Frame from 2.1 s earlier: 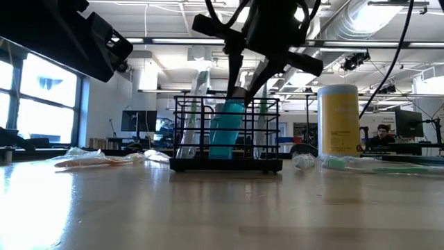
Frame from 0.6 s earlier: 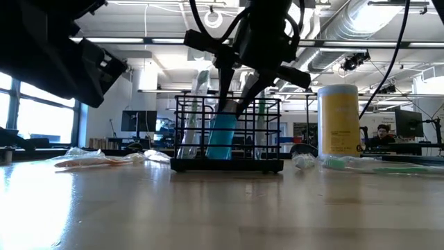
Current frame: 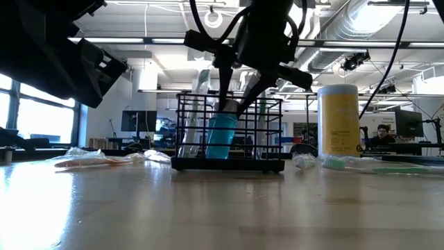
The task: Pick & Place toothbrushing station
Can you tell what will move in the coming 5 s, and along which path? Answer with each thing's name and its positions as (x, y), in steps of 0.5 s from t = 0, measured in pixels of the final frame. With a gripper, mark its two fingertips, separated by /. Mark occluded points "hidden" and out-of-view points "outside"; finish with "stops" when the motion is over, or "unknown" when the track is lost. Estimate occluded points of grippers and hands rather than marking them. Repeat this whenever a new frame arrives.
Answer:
robot's right gripper: (240, 120)/(226, 116) (237, 119)/(224, 114) (236, 118)/(223, 113) (231, 114)/(217, 109) (238, 117)/(224, 112) (238, 117)/(215, 108) (240, 109)/(217, 100) (241, 109)/(219, 100) (241, 108)/(218, 100) (239, 108)/(216, 99) (235, 107)/(213, 98)

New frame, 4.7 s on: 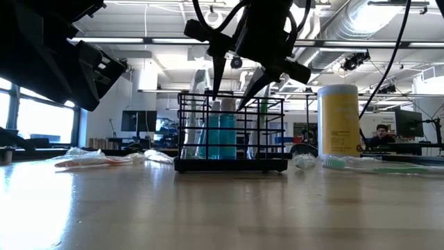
robot's left gripper: (88, 90)/(64, 81) (89, 90)/(64, 81) (88, 90)/(64, 81) (88, 90)/(64, 81) (88, 90)/(64, 81) (88, 90)/(64, 81) (88, 91)/(64, 82) (88, 91)/(64, 82) (88, 91)/(64, 82) (88, 91)/(64, 82) (106, 54)/(83, 40)
robot's right gripper: (239, 108)/(216, 99) (233, 106)/(211, 97) (229, 104)/(207, 94) (229, 104)/(207, 94) (225, 103)/(203, 93) (221, 102)/(200, 91) (216, 99)/(194, 87) (216, 99)/(194, 86) (216, 98)/(194, 85) (214, 68)/(195, 53) outside

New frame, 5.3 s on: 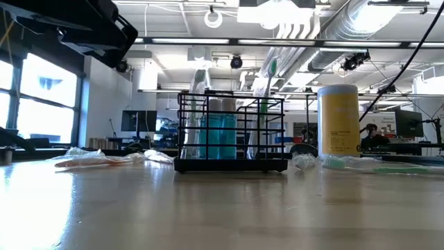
robot's left gripper: (118, 24)/(96, 4) (140, 20)/(128, 1) (124, 48)/(125, 43) (124, 103)/(127, 100) (114, 144)/(121, 142) (112, 153)/(119, 153) (104, 166)/(111, 167) (105, 167)/(105, 167) (117, 140)/(117, 140) (120, 135)/(120, 135) (123, 133)/(123, 133)
robot's right gripper: outside (383, 15)/(369, 15) (395, 60)/(385, 58) outside/(423, 97) outside/(419, 97) (433, 93)/(410, 92) (426, 90)/(404, 89) stops

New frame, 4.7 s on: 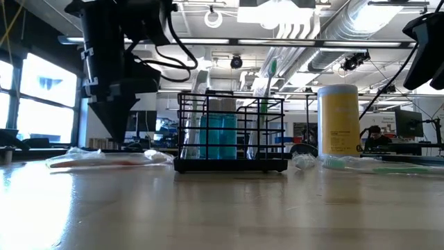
wrapped orange toothbrush: (108, 160) (108, 160) (108, 160) (109, 160) (107, 141) (112, 53) hidden hidden hidden hidden (280, 0)
robot's left gripper: (117, 133)/(117, 133) (124, 133)/(125, 133) (115, 142)/(127, 144) (106, 159)/(115, 163) (110, 150)/(110, 150) (116, 45)/(116, 45) outside outside outside outside outside
robot's right gripper: (429, 90)/(406, 90) (429, 89)/(406, 89) (429, 89)/(406, 89) (429, 89)/(406, 89) (429, 88)/(406, 89) (406, 77)/(385, 75) outside outside outside outside outside

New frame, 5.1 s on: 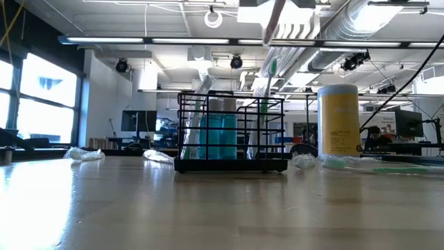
wrapped orange toothbrush: (280, 0) (271, 36) (263, 70) (262, 91) (265, 98) (262, 101) stops
robot's left gripper: outside outside outside outside outside outside outside (201, 5)/outside (198, 9)/outside (198, 10)/outside (208, 30)/(215, 26)
robot's right gripper: outside (270, 23)/(270, 23) (259, 53)/(260, 53) (255, 77)/(255, 77) (259, 84)/(260, 85) (262, 86)/(264, 88) (282, 65)/(283, 72) (374, 99)/(370, 102) (359, 139)/(353, 140) (362, 176)/(351, 171) (357, 187)/(351, 183)

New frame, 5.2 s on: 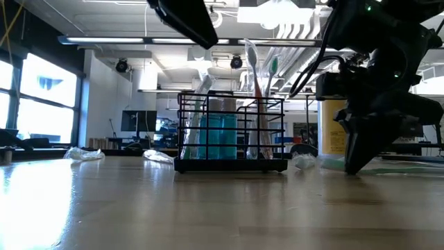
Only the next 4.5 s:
wrapped green toothbrush: (382, 167) (410, 140) (392, 50) (371, 7) (349, 2) (342, 2) (344, 3) (335, 5) (266, 9) (195, 12)
robot's left gripper: (209, 38)/(215, 33) (203, 25)/(207, 18) outside outside outside outside outside outside outside outside
robot's right gripper: (350, 184)/(350, 184) (388, 161)/(388, 161) (351, 28)/(350, 28) outside outside outside outside outside outside outside

